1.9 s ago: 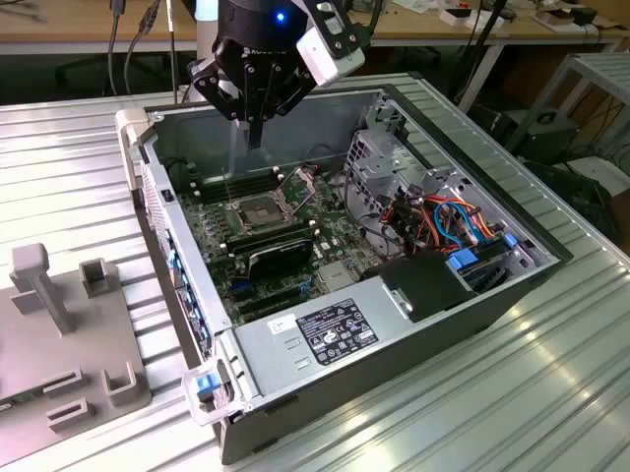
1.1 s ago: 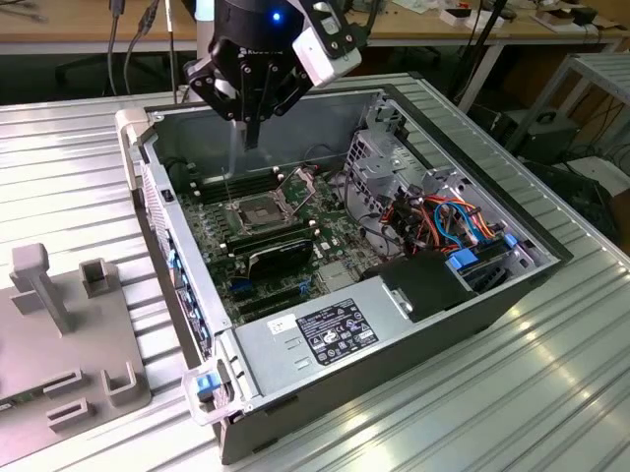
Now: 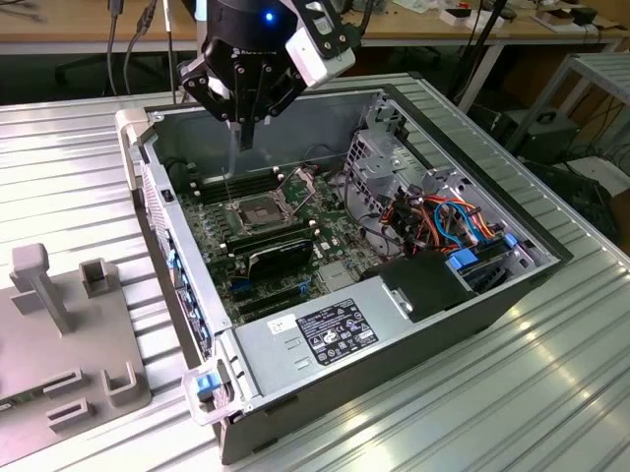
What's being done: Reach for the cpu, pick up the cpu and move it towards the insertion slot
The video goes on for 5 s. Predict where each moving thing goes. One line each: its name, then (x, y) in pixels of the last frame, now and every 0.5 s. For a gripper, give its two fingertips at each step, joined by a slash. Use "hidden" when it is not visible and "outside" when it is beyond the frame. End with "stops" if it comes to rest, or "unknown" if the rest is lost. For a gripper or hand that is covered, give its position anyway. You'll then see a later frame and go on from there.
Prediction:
gripper: (246, 152)/(245, 152) (243, 152)/(242, 152) (240, 153)/(240, 153) (238, 153)/(237, 153) (236, 153)/(235, 153) (234, 154)/(233, 154) (232, 154)/(231, 154) (230, 154)/(229, 154) (228, 155)/(227, 155) (224, 155)/(223, 155) (219, 156)/(219, 156)

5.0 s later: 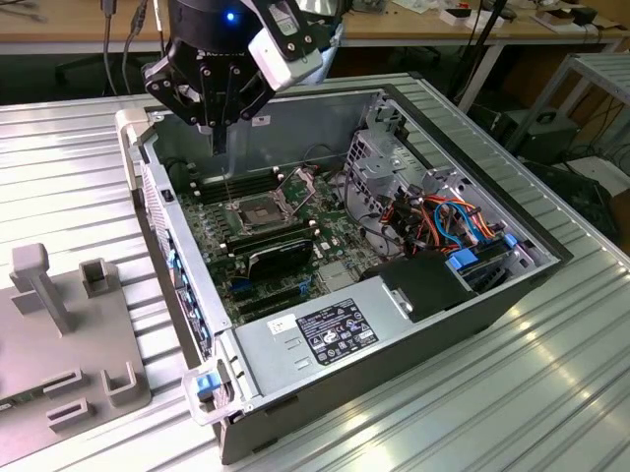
gripper: (219, 156)/(219, 156) (215, 157)/(215, 157) (212, 157)/(211, 157) (209, 157)/(209, 158) (206, 158)/(206, 158) (203, 159)/(203, 159) (200, 159)/(200, 159) (197, 159)/(197, 160) (192, 160)/(192, 160) (188, 161)/(187, 161) (183, 162)/(182, 162)

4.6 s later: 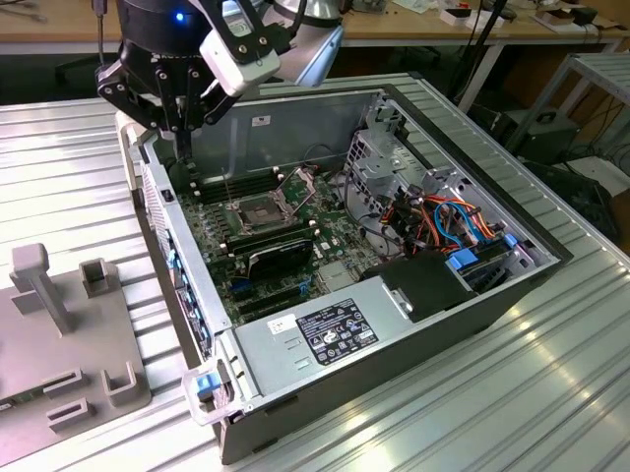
gripper: (187, 161)/(186, 161) (182, 162)/(181, 162) (177, 163)/(176, 163) (169, 164)/(169, 164) (165, 165)/(164, 165) (160, 166)/(160, 166) (155, 167)/(154, 167) (150, 167)/(149, 167) (145, 168)/(144, 168) (137, 170)/(136, 170) (128, 171)/(127, 171)

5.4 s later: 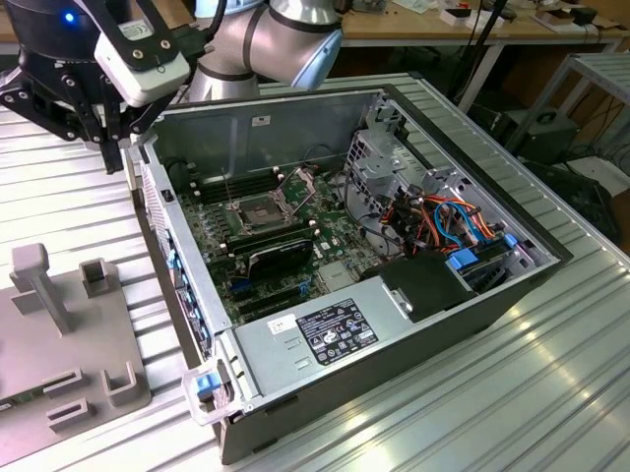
gripper: (120, 172)/(119, 173) (109, 174)/(108, 174) (106, 175)/(105, 175) (104, 175)/(103, 175) (98, 176)/(97, 176) (92, 177)/(91, 177) (81, 179)/(81, 179) (71, 180)/(70, 181) (52, 183)/(51, 184) (36, 188)/(35, 188) (6, 199)/(5, 199)

